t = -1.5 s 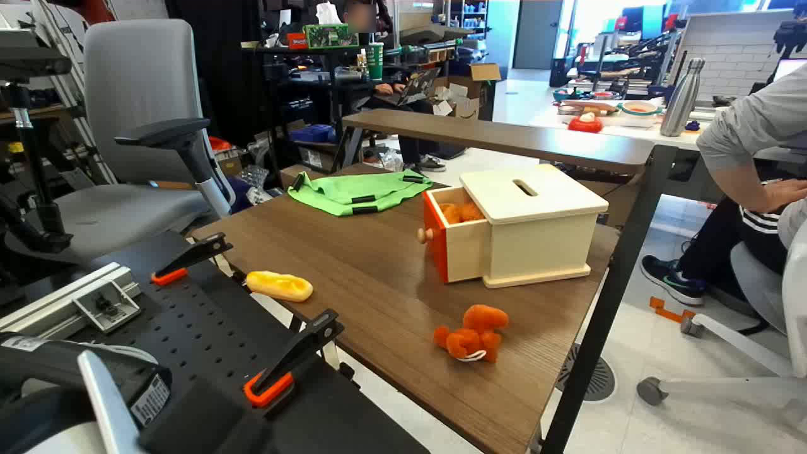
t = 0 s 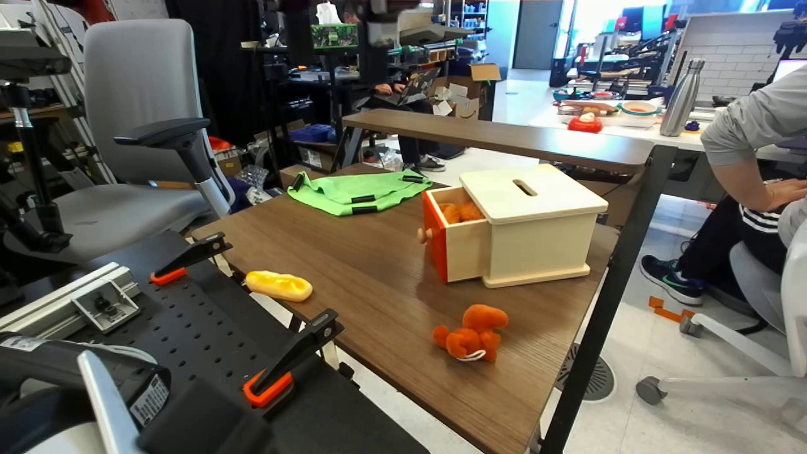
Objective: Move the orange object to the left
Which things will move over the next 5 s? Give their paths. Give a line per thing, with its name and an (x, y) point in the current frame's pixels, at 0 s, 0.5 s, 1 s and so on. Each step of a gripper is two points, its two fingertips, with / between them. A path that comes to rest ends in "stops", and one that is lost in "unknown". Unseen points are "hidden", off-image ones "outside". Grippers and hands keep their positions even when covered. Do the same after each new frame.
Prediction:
orange plush toy: (473, 334) (473, 334) (473, 334) (473, 334) (470, 335) (467, 320) (403, 257) (359, 163) (370, 142) (400, 175) (418, 209)
gripper: (375, 85)/(308, 68) (517, 211)/(443, 177) (534, 296)/(466, 255) (519, 342)/(455, 299) (496, 347)/(461, 323) (484, 319)/(474, 313) (418, 254)/(410, 250) (370, 157)/(363, 154) (378, 133)/(372, 131) (413, 174)/(408, 172) (429, 206)/(423, 204)

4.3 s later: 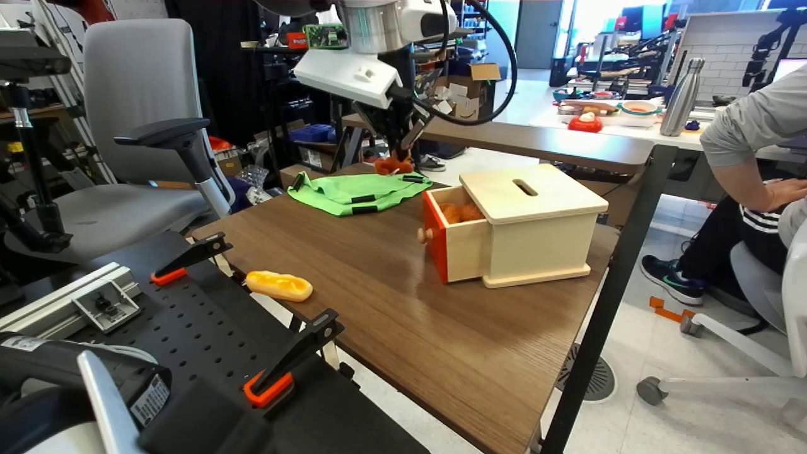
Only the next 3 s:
orange plush toy: (395, 164) (412, 197) (419, 215) stops
gripper: (402, 159)/(397, 157) (428, 200)/(422, 198) (430, 209)/(419, 206) (439, 203)/(407, 193) (404, 151)/(364, 140) (386, 131)/(343, 120) (385, 132)/(343, 121)

